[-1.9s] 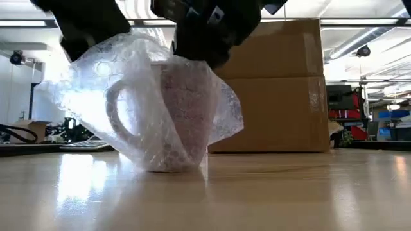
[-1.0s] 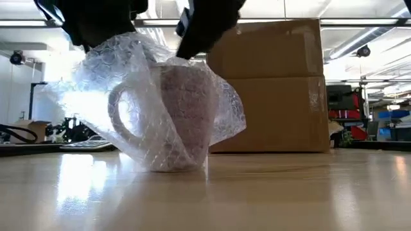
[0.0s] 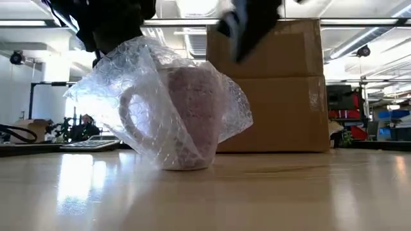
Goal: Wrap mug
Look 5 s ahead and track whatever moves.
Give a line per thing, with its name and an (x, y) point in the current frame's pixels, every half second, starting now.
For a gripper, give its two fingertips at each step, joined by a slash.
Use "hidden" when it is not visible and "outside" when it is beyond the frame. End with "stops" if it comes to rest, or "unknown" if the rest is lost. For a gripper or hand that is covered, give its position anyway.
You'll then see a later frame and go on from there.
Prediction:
pink mug: (177, 117) (179, 117) (185, 117) (191, 116) (192, 116) (197, 115) (203, 115) (205, 117) (211, 117) (216, 117) (218, 117)
bubble wrap sheet: (162, 103) (163, 103) (177, 103) (187, 102) (188, 101) (193, 99) (199, 101) (200, 103) (209, 106) (213, 103) (215, 103)
left gripper: (132, 64)/(110, 74) (142, 60)/(115, 74) (160, 59)/(122, 75) (166, 62)/(129, 81) (161, 63)/(132, 81) (162, 64)/(134, 86) (166, 62)/(127, 83) (167, 60)/(119, 77) (166, 56)/(118, 76) (161, 51)/(110, 65) (144, 53)/(93, 71)
right gripper: (238, 62)/(220, 30) (218, 69)/(211, 32) (212, 62)/(227, 59) (209, 60)/(212, 47) (208, 57)/(214, 49) (216, 55)/(236, 64) (214, 40)/(230, 45) (218, 59)/(193, 39) (215, 69)/(236, 76) (238, 43)/(215, 18) (249, 116)/(243, 80)

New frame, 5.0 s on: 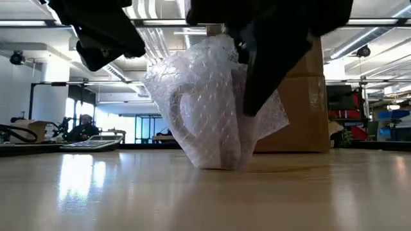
pink mug: (218, 117) (222, 22) hidden hidden hidden hidden hidden hidden hidden hidden hidden
bubble wrap sheet: (215, 103) (220, 19) (228, 0) hidden hidden hidden hidden hidden hidden hidden hidden
left gripper: (144, 53)/(93, 71) (138, 48)/(89, 69) (139, 41)/(91, 64) (139, 41)/(90, 64) (139, 40)/(90, 64) (150, 38)/(108, 62) (155, 37)/(119, 62) (140, 42)/(106, 70) (124, 47)/(92, 77) (113, 51)/(83, 84) (109, 56)/(80, 90)
right gripper: (249, 116)/(243, 80) (226, 6)/(232, 0) outside outside (250, 80)/(258, 77) outside outside outside outside (312, 32)/(327, 71) (315, 51)/(338, 84)

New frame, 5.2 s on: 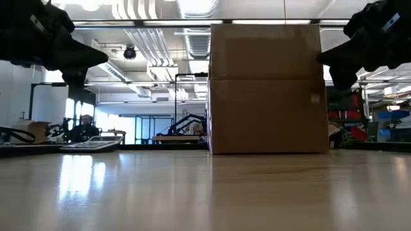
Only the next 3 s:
left gripper: (108, 58)/(78, 92) (99, 49)/(75, 86) (98, 50)/(76, 86) (99, 53)/(77, 88) (101, 63)/(78, 94) (102, 73)/(77, 96) (103, 81)/(76, 99)
right gripper: (317, 58)/(342, 90) (321, 55)/(346, 90) (323, 52)/(344, 86) (323, 56)/(345, 89) (322, 63)/(348, 95) stops

